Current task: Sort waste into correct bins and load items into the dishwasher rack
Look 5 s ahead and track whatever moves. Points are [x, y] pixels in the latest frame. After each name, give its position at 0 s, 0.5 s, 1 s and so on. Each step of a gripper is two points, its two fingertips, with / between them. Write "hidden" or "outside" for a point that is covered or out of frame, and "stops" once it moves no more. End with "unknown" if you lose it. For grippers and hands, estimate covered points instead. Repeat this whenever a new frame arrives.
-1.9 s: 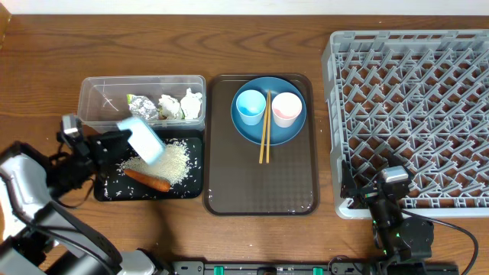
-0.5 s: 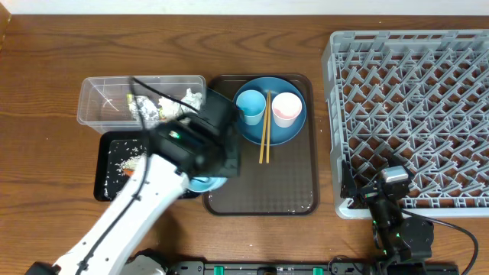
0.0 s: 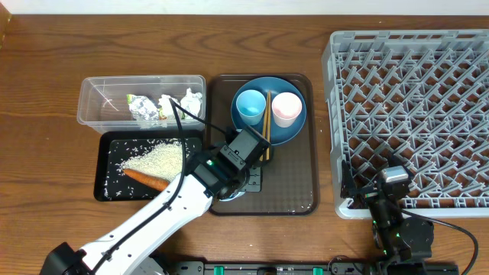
robot's left gripper: [248, 175]/[249, 175] [251, 176]/[253, 176] [238, 164]/[259, 164] [147, 135]/[176, 122] [121, 141]/[152, 120] stops
robot's right gripper: [344, 161]/[385, 153] [344, 161]/[385, 153] [344, 161]/[385, 153] [344, 161]/[385, 153] [344, 161]/[385, 153] [344, 161]/[385, 153] [373, 156]/[420, 156] [332, 168]/[372, 149] [345, 161]/[385, 149] [337, 123]/[348, 122] [296, 137]/[303, 138]

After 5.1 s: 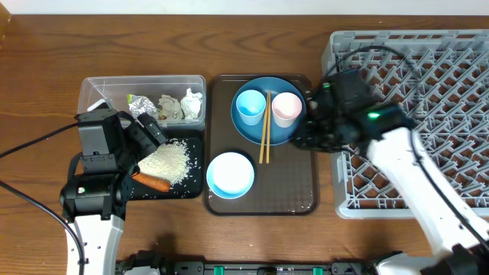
wooden chopstick: [268, 127] [268, 127] [268, 126] [267, 121] [267, 109] [300, 95] [329, 94] [358, 92] [350, 103] [345, 117] [345, 117]
robot's right gripper: [287, 139]/[295, 141] [271, 147]/[280, 149] [262, 153]/[268, 154] [267, 156]/[267, 156] [269, 146]/[269, 146] [306, 135]/[306, 135] [357, 130]/[357, 130] [364, 131]/[364, 131] [356, 136]/[356, 136] [346, 137]/[364, 136] [312, 133]/[325, 134]

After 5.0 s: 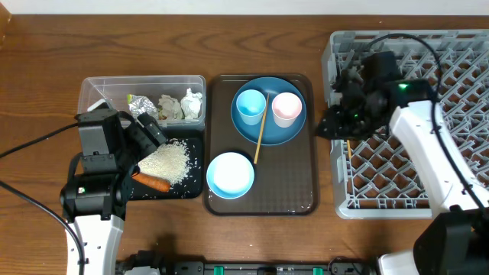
robot's right gripper: [312, 133]/[325, 134] [258, 141]/[277, 140] [255, 140]/[275, 143] [258, 139]/[274, 142] [255, 146]/[271, 150] [247, 153]/[262, 157] [250, 154]/[263, 157] [253, 154]/[263, 157] stops

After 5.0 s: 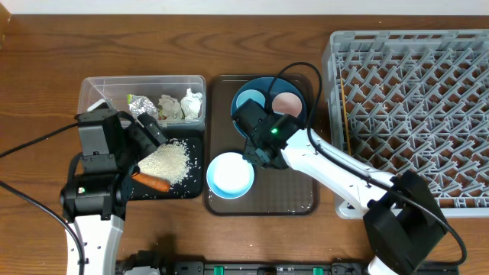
wooden chopstick: [261, 128] [261, 128] [262, 128] [264, 128] [278, 119] [313, 99] [348, 101] [357, 106] [349, 118] stops
robot's right gripper: [256, 154]/[265, 156] [258, 155]/[265, 157] [260, 156]/[263, 157] [261, 157]/[262, 158] [262, 150]/[262, 150] [317, 133]/[317, 133] [363, 132]/[363, 132] [354, 137]/[369, 137] [352, 139]/[366, 139] [327, 143]/[337, 142] [265, 152]/[274, 147]

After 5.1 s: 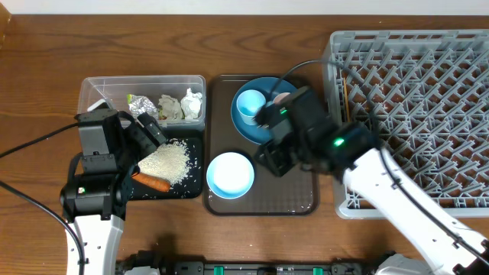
light blue bowl: [230, 175] [230, 175] [230, 175] [230, 175] [230, 175] [230, 175] [233, 176] [242, 163] [256, 126] [388, 37] [385, 43]
robot's right gripper: [254, 158]/[263, 151] [216, 187]/[225, 176] [215, 193]/[223, 184] [214, 200]/[220, 191] [220, 198]/[221, 196] [217, 202]/[224, 192] [223, 198]/[223, 198] [218, 198]/[218, 198] [258, 127]/[258, 127] [382, 43]/[382, 43] [391, 27]/[391, 27]

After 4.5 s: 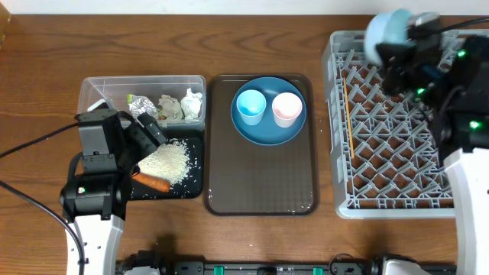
light blue bowl: [388, 37] [385, 43] [383, 50] [383, 48] [387, 48] [396, 59] [407, 72] stops
robot's right gripper: [382, 43]/[382, 43] [391, 27]/[391, 27] [386, 51]/[386, 51] [386, 50]/[386, 50] [385, 51]/[385, 51] [407, 56]/[407, 56] [426, 74]/[427, 76] [450, 67]/[453, 69] [425, 51]/[436, 53] [413, 71]/[431, 76] [406, 78]/[415, 81]

